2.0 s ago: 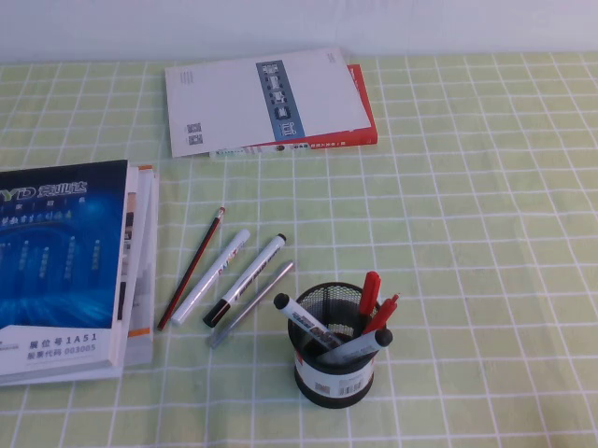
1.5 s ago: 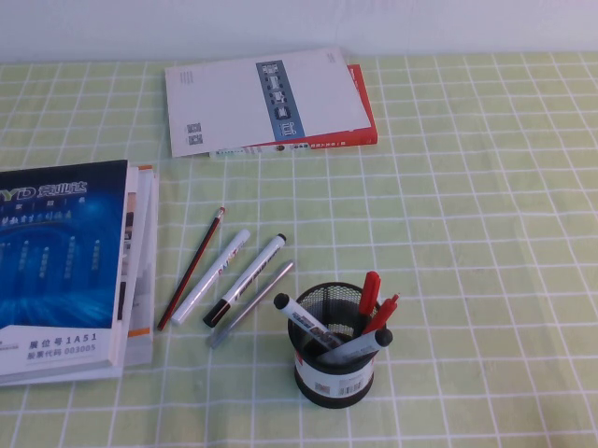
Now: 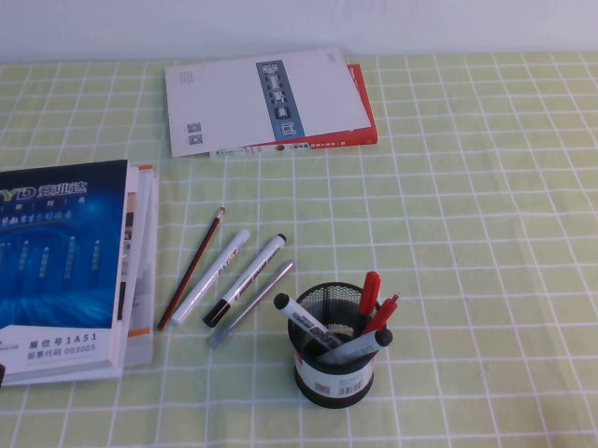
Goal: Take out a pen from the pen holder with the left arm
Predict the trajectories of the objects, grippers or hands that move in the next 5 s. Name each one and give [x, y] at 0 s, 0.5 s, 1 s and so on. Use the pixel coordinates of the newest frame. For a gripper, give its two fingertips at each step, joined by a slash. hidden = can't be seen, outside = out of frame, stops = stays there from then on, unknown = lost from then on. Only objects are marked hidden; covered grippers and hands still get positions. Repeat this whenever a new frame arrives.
robot's left gripper: outside [48, 315]/[48, 315] [94, 297]/[94, 297] [148, 301]/[148, 301] [173, 321]/[173, 321] [229, 329]/[250, 340] [248, 305]/[280, 306] [273, 300]/[307, 299] [279, 295]/[313, 294] [280, 283]/[318, 286] [281, 290]/[316, 292]

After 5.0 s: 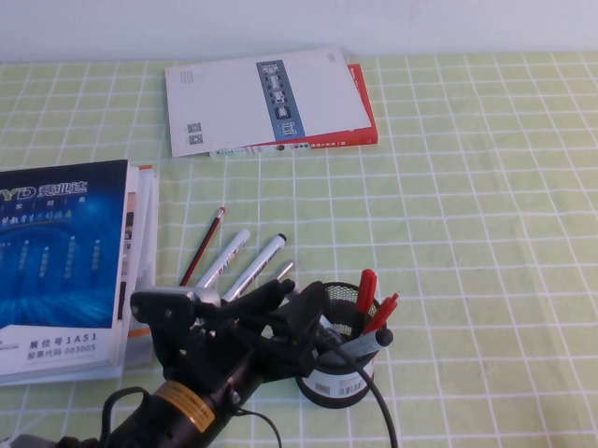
white whiteboard marker with black cap: [325, 328] [328, 327] [328, 323] [321, 307] [314, 290] [309, 281] [291, 246] [264, 226] [208, 259] [239, 246] [278, 269]
pen with red cap and black grip: [360, 321] [360, 321] [361, 321] [351, 320] [341, 319] stops
robot's left gripper: [281, 290]/[316, 292] [291, 292]/[305, 293] [296, 288]/[305, 289] [290, 262]/[300, 264] [278, 244]/[289, 246] [261, 235]/[273, 238] [278, 170]/[291, 174] [259, 162]/[273, 167] [224, 174]/[236, 179] [267, 184]/[277, 188] [303, 213]/[312, 216]

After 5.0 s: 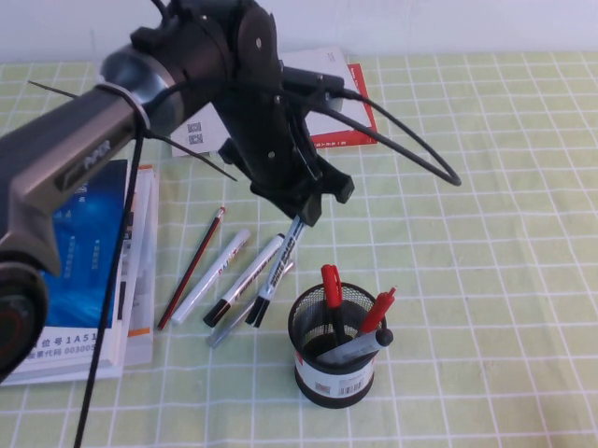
white whiteboard marker with black cap: [278, 269] [279, 279] [274, 279] [305, 292] [324, 302] stops
robot's left gripper: [303, 213]/[312, 216] [307, 237]/[316, 241] [302, 233]/[311, 237] [301, 220]/[318, 228] [298, 186]/[305, 189] [229, 119]/[229, 119] [145, 237]/[145, 237] [116, 271]/[116, 271] outside outside outside

